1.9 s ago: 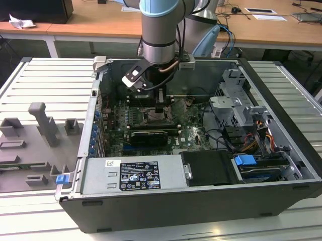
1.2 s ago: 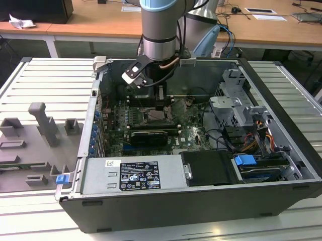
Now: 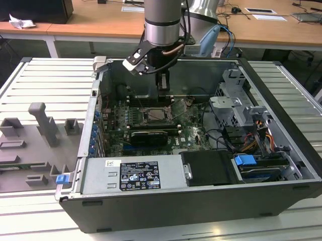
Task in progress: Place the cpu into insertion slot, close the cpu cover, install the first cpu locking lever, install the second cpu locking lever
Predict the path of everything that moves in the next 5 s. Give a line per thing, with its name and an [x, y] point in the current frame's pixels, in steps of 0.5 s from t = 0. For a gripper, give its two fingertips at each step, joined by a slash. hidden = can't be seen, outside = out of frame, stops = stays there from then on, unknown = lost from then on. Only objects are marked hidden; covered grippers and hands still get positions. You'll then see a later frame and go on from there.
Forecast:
metal CPU cover: [178, 109] [178, 109] [178, 109] [178, 109] [178, 109] [178, 109] [178, 109] [177, 109] [174, 108] [172, 108] [169, 108]
gripper: [161, 103]/[161, 103] [170, 103]/[170, 103] [182, 103]/[182, 103] [185, 103]/[185, 103] [188, 103]/[187, 103] [190, 104]/[190, 104] [193, 105]/[193, 105] [192, 106]/[192, 106] [189, 106]/[189, 106] [183, 107]/[183, 107] [178, 107]/[178, 107]

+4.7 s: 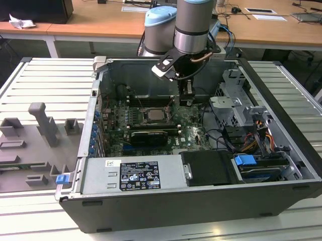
metal CPU cover: [171, 107] [168, 109] [165, 110] [162, 112] [159, 113] [157, 114] stops
gripper: [181, 107]/[181, 107] [175, 107]/[175, 107] [171, 108]/[171, 108] [167, 110]/[167, 109] [162, 110]/[162, 110] [160, 110]/[160, 110] [159, 110]/[159, 110] [158, 109]/[158, 109] [159, 106]/[159, 106] [159, 103]/[159, 103] [159, 103]/[159, 103]

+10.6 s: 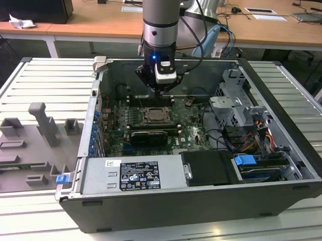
gripper: [158, 101]/[158, 101] [158, 101]/[158, 101] [157, 100]/[157, 100] [157, 100]/[157, 100] [153, 100]/[153, 100] [147, 101]/[147, 101] [141, 101]/[141, 101] [136, 101]/[136, 101] [132, 101]/[132, 101] [132, 99]/[131, 99] [133, 98]/[133, 98]

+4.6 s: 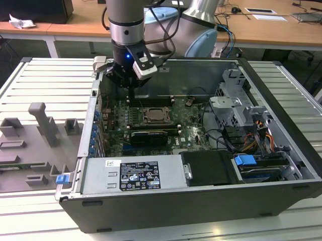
metal CPU locking lever: [139, 101] [142, 101] [146, 102] [153, 103] stops
gripper: [132, 98]/[131, 98] [134, 98]/[134, 98] [143, 98]/[143, 98] [147, 98]/[147, 98] [150, 99]/[150, 99] [152, 102]/[151, 102] [152, 102]/[152, 102] [154, 102]/[154, 102] [156, 103]/[156, 103] [157, 104]/[157, 104] [158, 105]/[158, 105]

